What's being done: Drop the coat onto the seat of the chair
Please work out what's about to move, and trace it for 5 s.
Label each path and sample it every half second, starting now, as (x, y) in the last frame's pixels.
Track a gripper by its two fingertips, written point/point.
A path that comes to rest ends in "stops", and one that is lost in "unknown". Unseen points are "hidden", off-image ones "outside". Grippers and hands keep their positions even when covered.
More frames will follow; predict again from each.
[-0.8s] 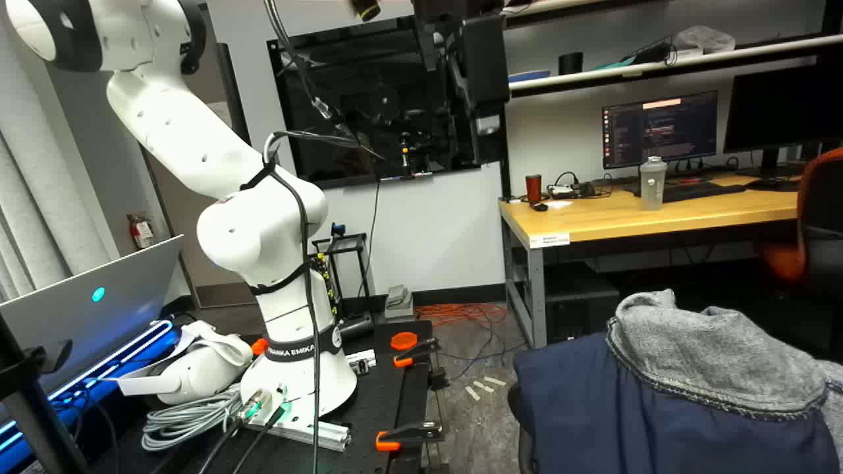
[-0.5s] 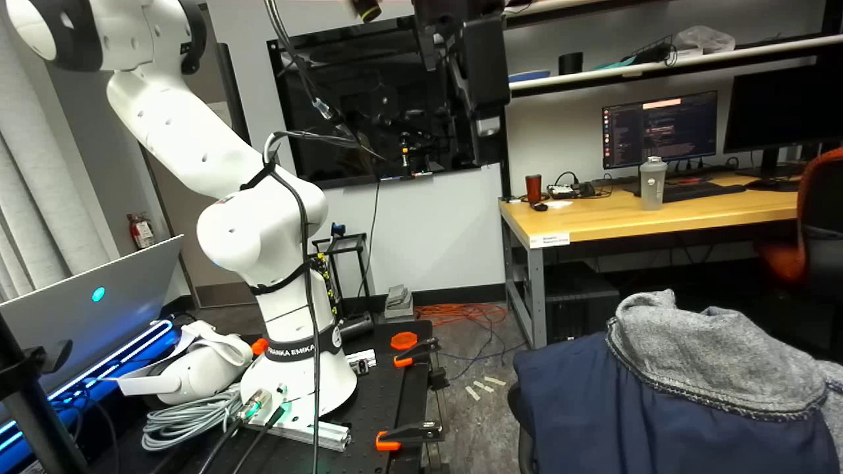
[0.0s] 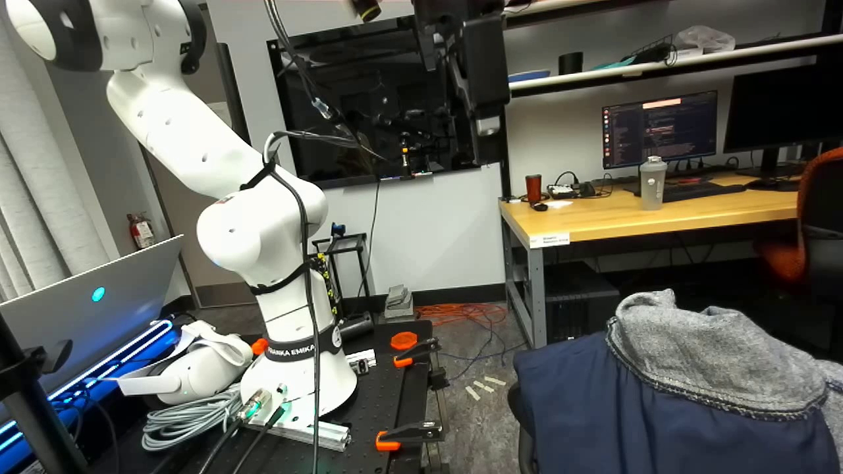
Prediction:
navy and grey coat: (685, 402) (685, 402) (685, 402) (685, 402) (685, 402) (685, 402) (685, 402) (686, 400) (687, 398) (693, 385) (723, 326)
gripper: (487, 163)/(468, 152) (487, 163)/(468, 153) (522, 178)/(503, 162) (550, 198)/(553, 169) (631, 228)/(641, 185) (695, 276)/(702, 225) (679, 340)/(700, 283) (669, 385)/(691, 327) (682, 383)/(690, 360) (706, 330)/(707, 327) (752, 160)/(751, 159)

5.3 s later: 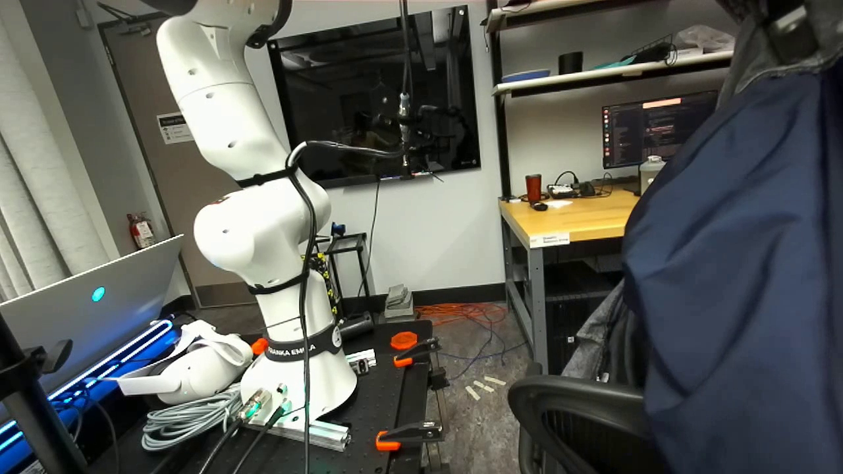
navy and grey coat: (744, 276) (754, 250) (750, 211) (738, 204) (727, 206) (742, 272) (771, 345) hidden hidden hidden hidden
gripper: (804, 57)/(802, 57) outside outside outside outside outside (824, 86)/(772, 96) (818, 79)/(722, 96) (783, 97)/(696, 110) (756, 101)/(674, 113) (754, 105)/(673, 115)

